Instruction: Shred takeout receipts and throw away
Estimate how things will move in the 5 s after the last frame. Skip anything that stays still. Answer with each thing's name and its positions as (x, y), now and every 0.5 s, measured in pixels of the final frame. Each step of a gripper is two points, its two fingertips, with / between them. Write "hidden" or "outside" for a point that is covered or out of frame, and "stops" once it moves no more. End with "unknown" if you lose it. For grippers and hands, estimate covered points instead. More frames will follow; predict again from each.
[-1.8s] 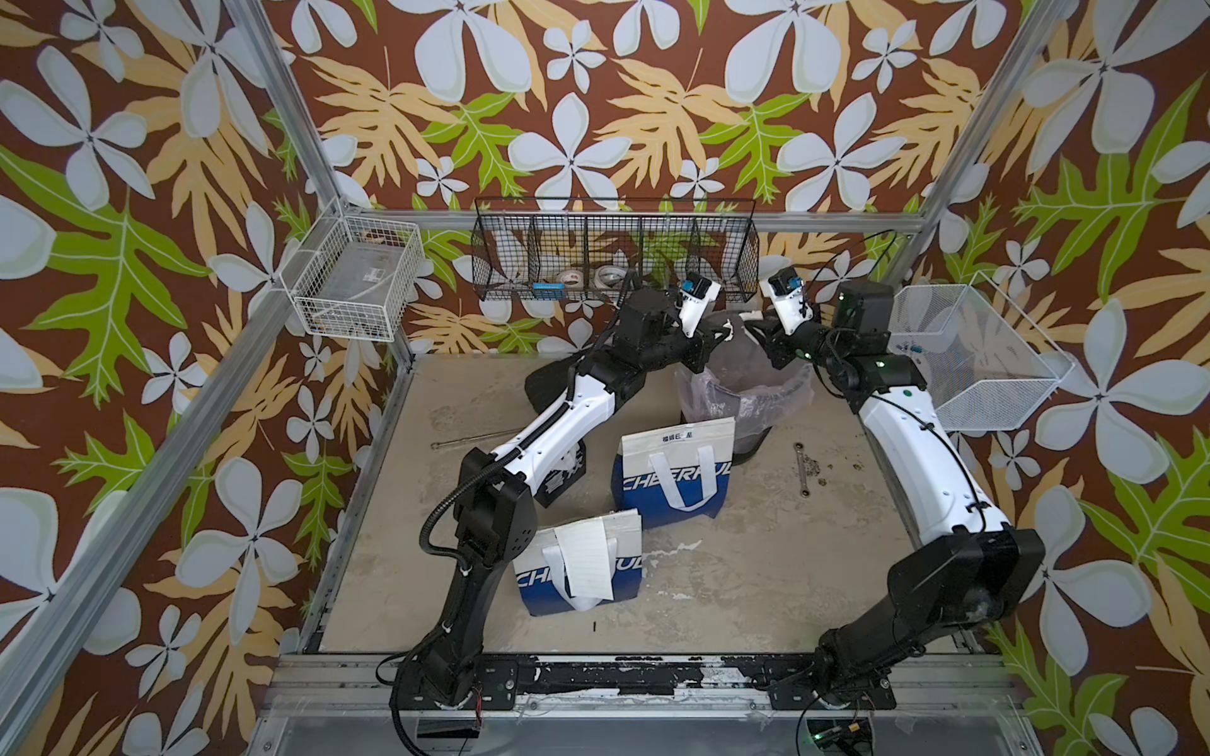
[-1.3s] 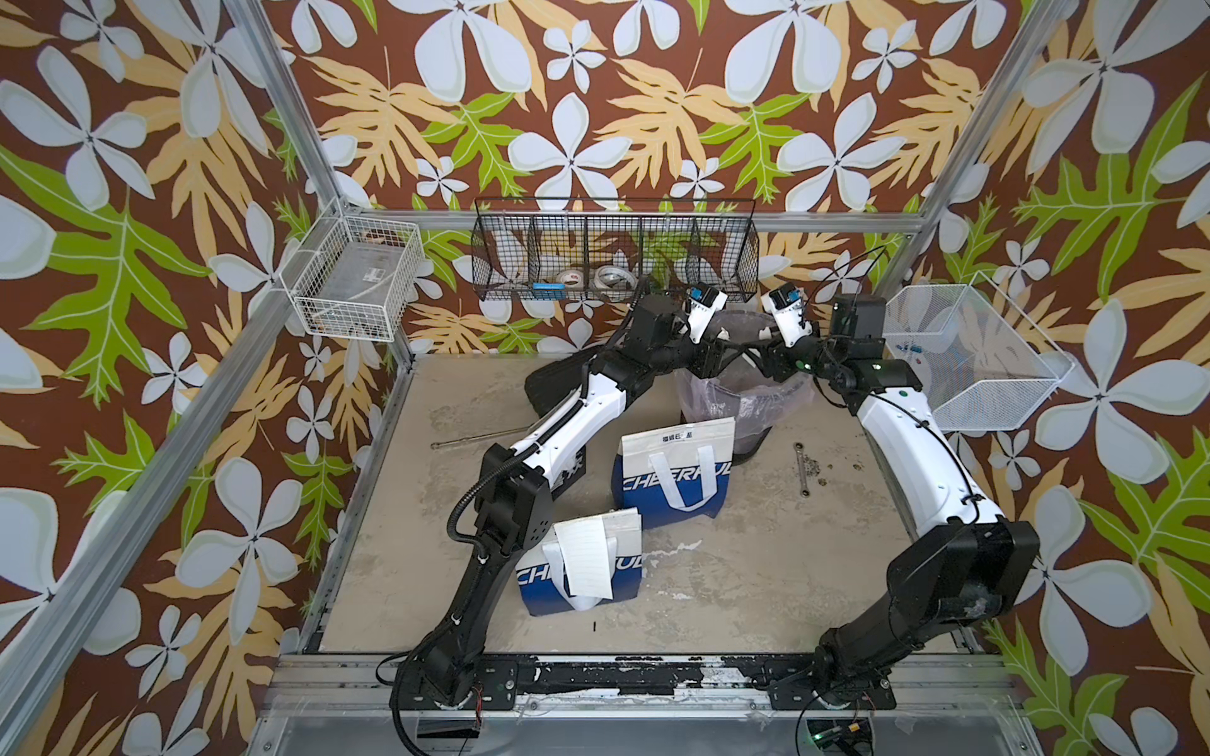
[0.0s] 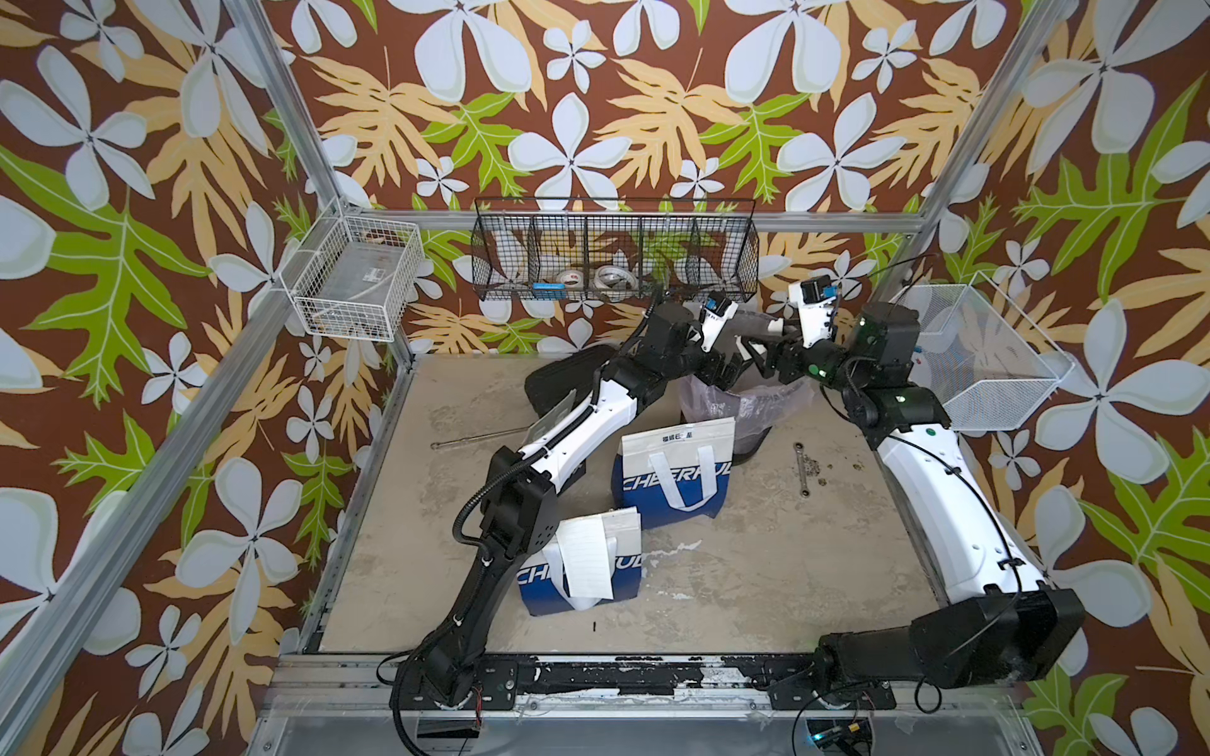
robot's left gripper: (715, 331)/(751, 357) (713, 316)/(750, 345) (703, 304)/(740, 325) (715, 307)/(741, 336) (726, 329)/(740, 354) (735, 346)/(738, 356) (734, 331)/(734, 332) (670, 304)/(700, 328) (594, 397)/(625, 432) (547, 474)/(576, 513) (539, 499)/(564, 535)
robot's right gripper: (742, 339)/(773, 325) (743, 335)/(775, 323) (740, 344)/(769, 331) (748, 343)/(781, 332) (736, 339)/(762, 326) (733, 339)/(756, 327) (740, 333)/(768, 321) (714, 355)/(741, 339) (674, 412)/(688, 384) (643, 549)/(646, 518) (614, 589)/(621, 563)

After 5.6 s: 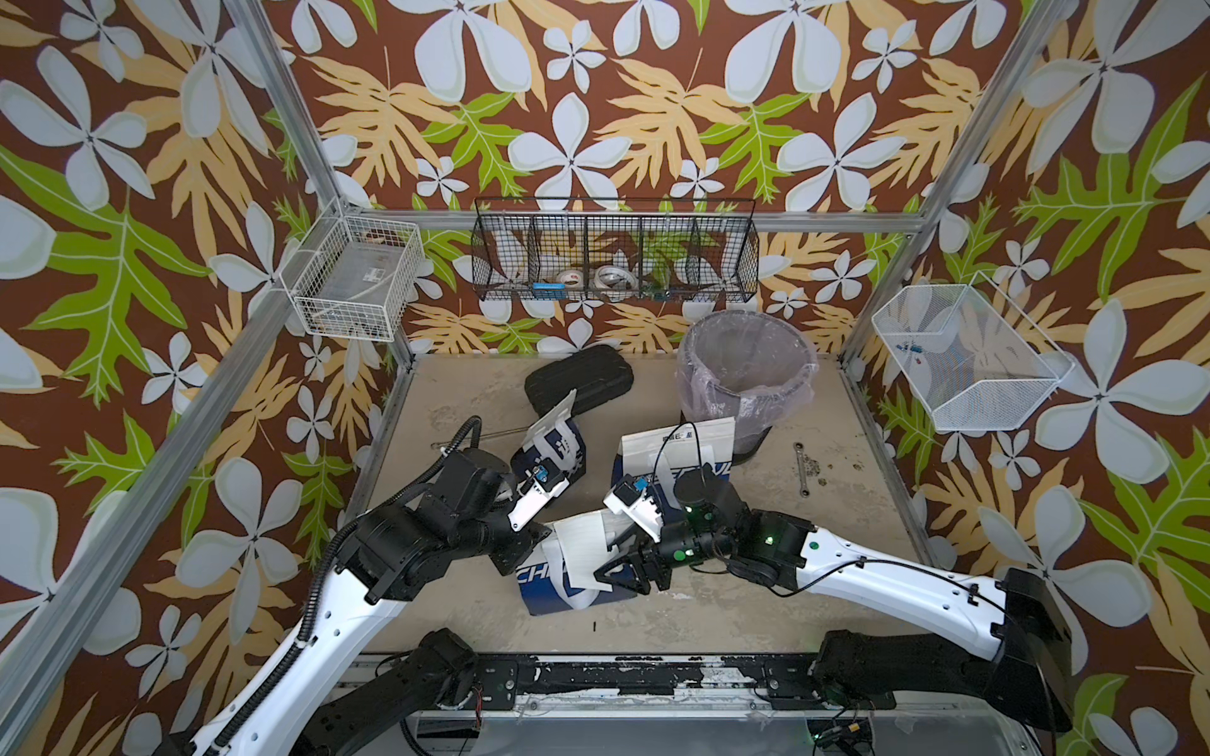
blue and white takeout bag: (577, 563) (575, 554) (573, 548) (580, 546) (584, 545) (587, 544) (590, 542) stops
long white receipt: (584, 554) (580, 542) (582, 537) (588, 535) (604, 512) (615, 496) (609, 504) (607, 491) (619, 492) (619, 495) (618, 481)
robot's left gripper: (536, 517)/(549, 534) (544, 524)/(546, 526) (545, 527)/(546, 528) (552, 519)/(553, 521) (555, 511)/(556, 513) (556, 509)/(558, 511) (564, 509)/(565, 511) stops
robot's right gripper: (596, 576)/(604, 555) (585, 570)/(591, 556) (585, 552)/(590, 544) (587, 546)/(587, 545) (619, 512)/(619, 511) (652, 469)/(653, 468) (619, 509)/(620, 506) (606, 503)/(614, 483) (625, 501)/(637, 472) (611, 516)/(620, 483) (612, 487)/(613, 486)

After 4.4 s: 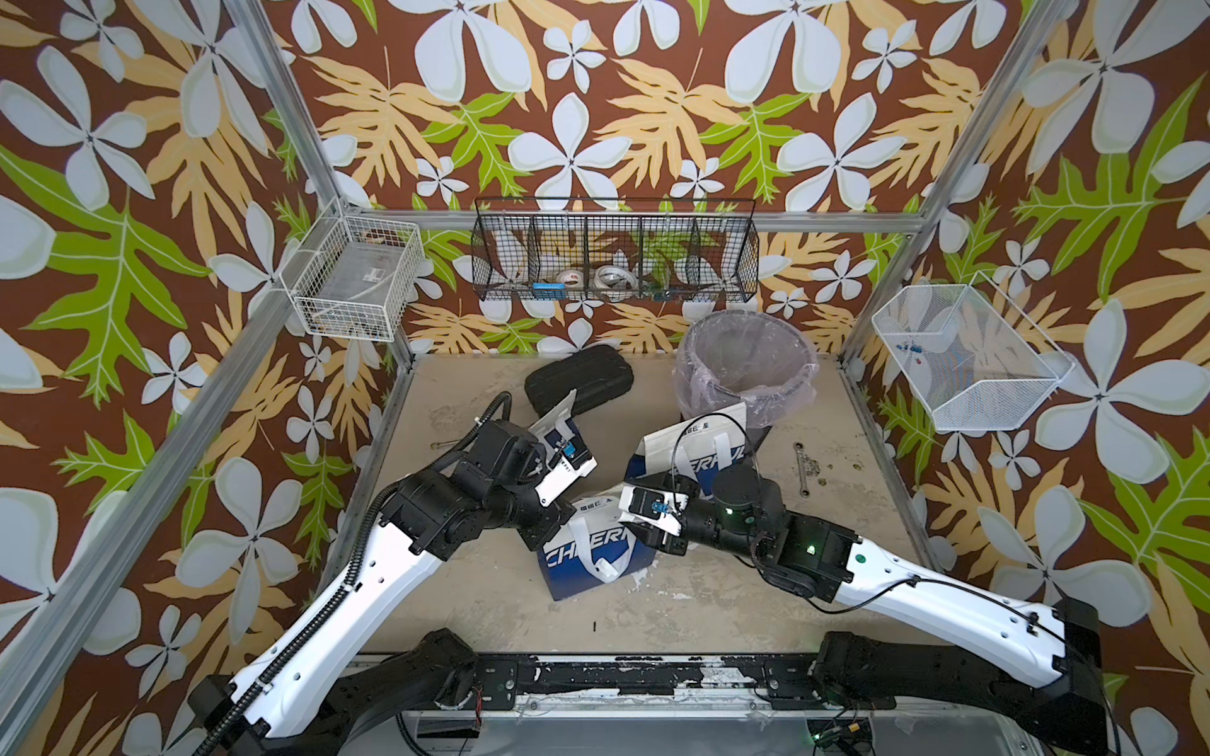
long white receipt: (622, 495) (613, 487) (642, 453) (691, 404) (683, 404) (673, 416) (686, 412) (683, 408) (686, 408) (684, 409) (701, 392)
robot's left gripper: (573, 511)/(574, 512) (572, 512)/(574, 514) (568, 508)/(572, 514) (598, 415)/(626, 461) (684, 398)/(690, 427) (688, 417)/(688, 419) (679, 404)/(680, 406) (684, 401)/(685, 404) (691, 404)/(692, 405) (686, 393)/(687, 394) (657, 366)/(658, 367)
robot's right gripper: (617, 515)/(627, 480) (607, 494)/(607, 492) (651, 451)/(651, 451) (686, 407)/(687, 406) (673, 418)/(673, 417) (663, 424)/(663, 424) (674, 424)/(676, 406) (678, 413)/(679, 412) (682, 412)/(682, 411) (682, 419)/(682, 418) (720, 395)/(721, 394)

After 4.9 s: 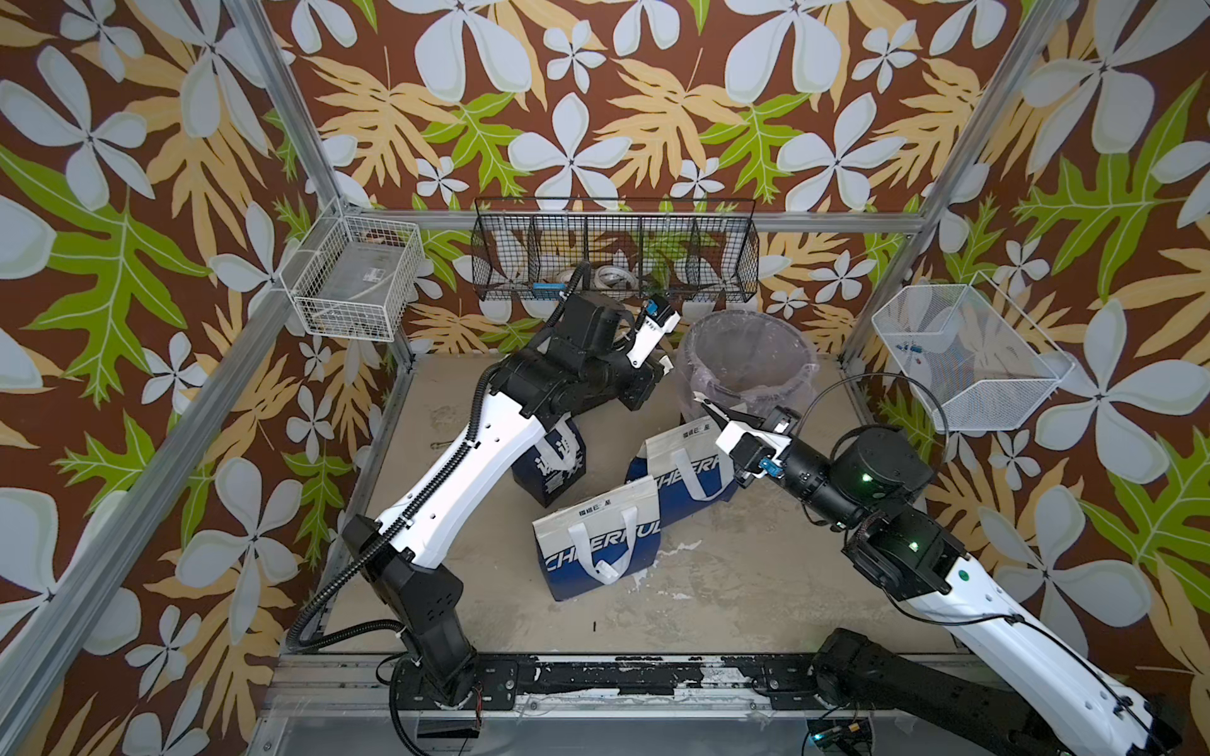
long white receipt: (698, 397) (716, 370) (734, 344) (744, 339) (747, 339) (747, 333) (753, 327) (755, 334) (752, 348) stops
robot's left gripper: (662, 369)/(663, 370) (695, 354)/(696, 355) (727, 338)/(728, 338) (735, 325)/(736, 325) (751, 327)/(752, 328) (748, 328)/(749, 329) (726, 332)/(726, 332) (718, 339)/(742, 356) (720, 322)/(745, 348) (733, 341)/(741, 358) (731, 342)/(741, 363)
robot's right gripper: (704, 401)/(705, 400) (749, 345)/(749, 344) (751, 333)/(763, 327) (742, 351)/(761, 339) (724, 358)/(732, 342) (726, 352)/(727, 351) (752, 331)/(753, 330) (754, 334)/(767, 326) (737, 356)/(752, 343) stops

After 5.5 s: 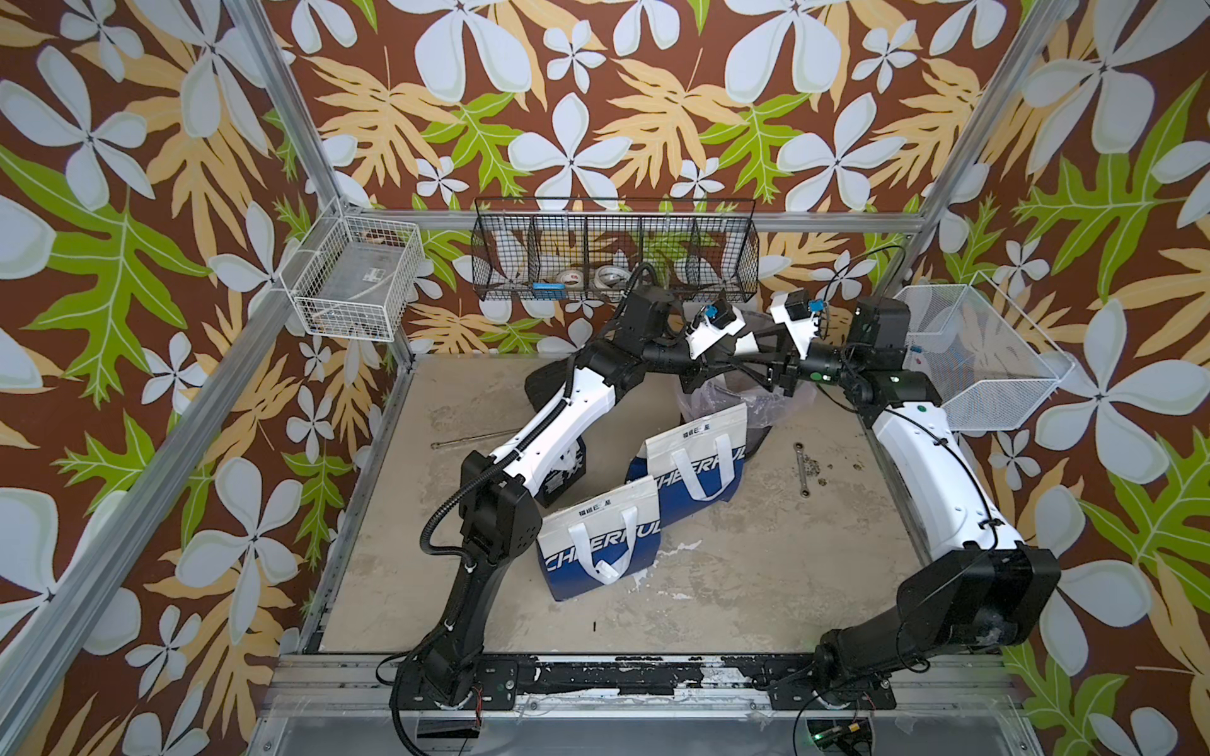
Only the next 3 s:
robot's left gripper: (739, 359)/(740, 364) (729, 342)/(730, 344) (708, 333)/(730, 362) (712, 329)/(733, 359) (705, 317)/(730, 347) (573, 319)/(618, 338) (440, 421)/(492, 411)
robot's right gripper: (730, 359)/(739, 340) (742, 346)/(759, 329) (758, 333)/(782, 318) (724, 333)/(746, 317) (752, 338)/(777, 322) (794, 357)/(844, 346) (796, 440)/(849, 444)

